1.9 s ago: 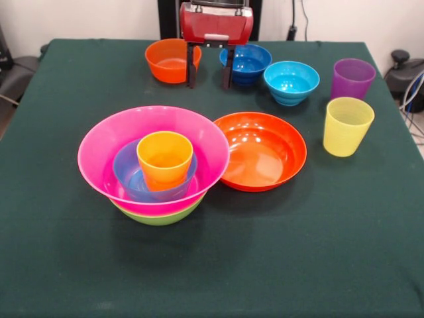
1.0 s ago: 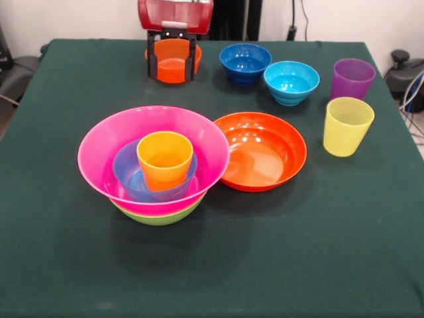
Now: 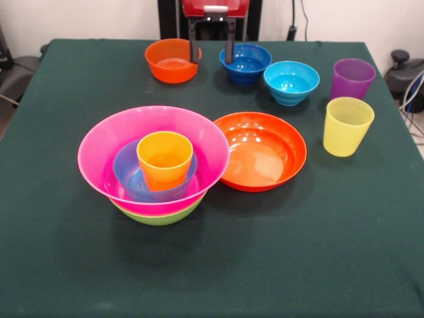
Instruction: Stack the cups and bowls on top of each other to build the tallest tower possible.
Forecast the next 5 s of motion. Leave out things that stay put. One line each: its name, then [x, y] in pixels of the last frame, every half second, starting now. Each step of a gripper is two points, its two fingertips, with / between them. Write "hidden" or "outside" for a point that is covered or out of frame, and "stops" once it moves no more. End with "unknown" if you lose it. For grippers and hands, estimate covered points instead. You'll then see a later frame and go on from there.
gripper: [230, 61]/[204, 60] [232, 54]/[207, 53] [225, 44]/[201, 42] [223, 35]/[200, 33] [233, 29]/[210, 28] [237, 24]/[216, 23] [241, 27]/[221, 26] [257, 29]/[238, 30] [261, 29]/[243, 31] [254, 34]/[236, 35] [251, 41]/[233, 42]

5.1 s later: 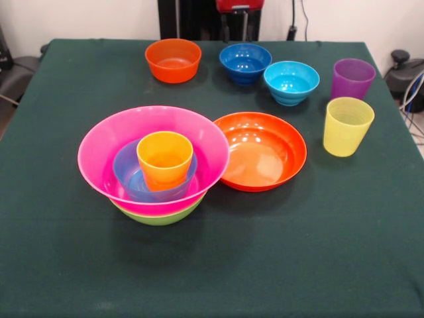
gripper: [250, 40]/[232, 41] [255, 46]/[237, 47] [256, 47]/[239, 48] [252, 47]/[235, 49] [247, 44]/[228, 45] [240, 38]/[220, 38] [240, 37]/[220, 37] [248, 37]/[228, 38] [250, 43]/[231, 44] [242, 43]/[223, 44] [239, 43]/[220, 44]

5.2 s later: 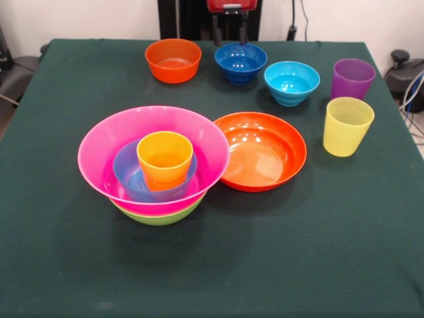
gripper: [243, 43]/[224, 44] [247, 43]/[228, 44] [246, 44]/[228, 45] [241, 48]/[222, 49] [231, 58]/[212, 59] [226, 64]/[207, 64] [226, 63]/[207, 64] [230, 63]/[211, 64] [239, 63]/[220, 64] stops

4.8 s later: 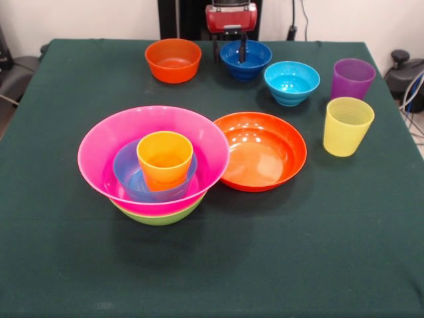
dark blue bowl: [246, 60] [246, 60] [253, 68] [251, 68] [249, 69] [249, 69] [249, 69] [246, 68] [244, 68] [249, 67] [249, 67]
light blue bowl: [291, 83] [291, 83] [295, 96] [277, 97] stops
gripper: [242, 62]/[224, 63] [234, 64]/[227, 64] [230, 64]/[230, 64] [229, 64]/[229, 64] [233, 63]/[226, 64] [240, 63]/[220, 64] [236, 63]/[217, 64] [235, 63]/[217, 63] [233, 63]/[222, 63] stops

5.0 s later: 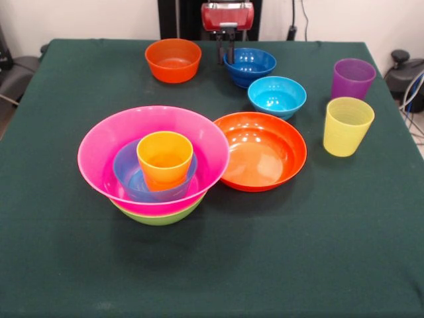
dark blue bowl: [249, 67] [249, 66] [246, 58] [245, 55] [237, 49] [215, 33] [197, 24] [186, 20] [194, 19] [196, 21] [188, 25]
gripper: [230, 63]/[228, 63] [229, 56]/[229, 56] [227, 46]/[227, 46] [225, 43]/[225, 43] [217, 35]/[217, 35] [193, 19]/[193, 19] [177, 7]/[177, 7] [159, 0]/[159, 0] [173, 3]/[173, 3] [170, 6]/[170, 6] [162, 10]/[162, 10]

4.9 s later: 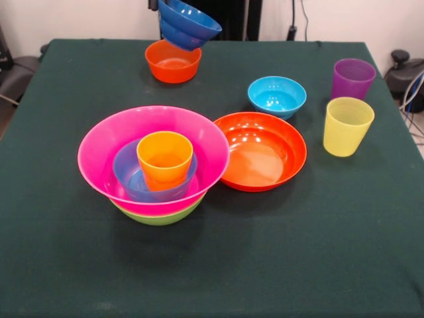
dark blue bowl: [188, 25] [185, 28] [181, 30] [184, 32] [178, 35] [182, 46] [201, 57] [225, 67] [214, 67] [195, 54] [182, 56]
gripper: [162, 9]/[162, 9] [159, 12]/[159, 12] [154, 15]/[154, 15] [157, 16]/[157, 16] [151, 18]/[151, 18] [152, 29]/[152, 29] [168, 40]/[168, 40] [197, 53]/[197, 53] [185, 53]/[185, 53] [167, 35]/[167, 35] [142, 46]/[142, 46]

